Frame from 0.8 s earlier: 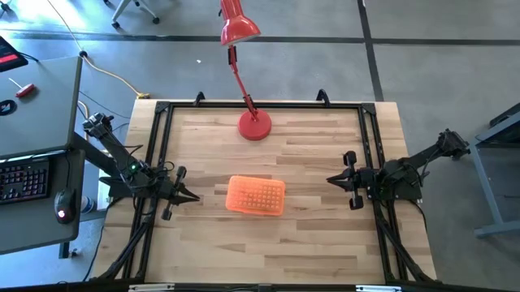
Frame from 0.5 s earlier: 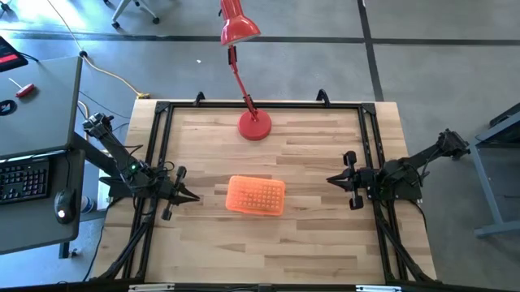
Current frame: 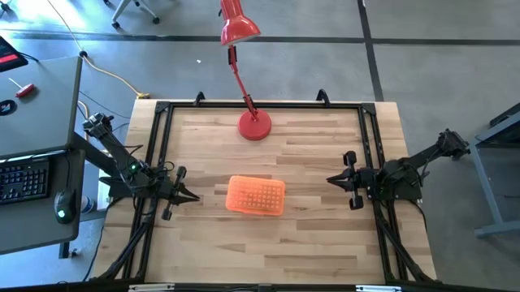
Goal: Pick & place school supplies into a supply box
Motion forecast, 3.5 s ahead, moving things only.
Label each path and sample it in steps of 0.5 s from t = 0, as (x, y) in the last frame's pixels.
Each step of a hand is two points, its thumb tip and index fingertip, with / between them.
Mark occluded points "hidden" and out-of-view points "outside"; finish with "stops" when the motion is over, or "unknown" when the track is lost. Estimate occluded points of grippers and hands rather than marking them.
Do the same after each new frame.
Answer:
gloved human hand: outside outside outside outside outside (3, 281)/(20, 260) (46, 204)/(54, 191) (53, 204)/(61, 193)

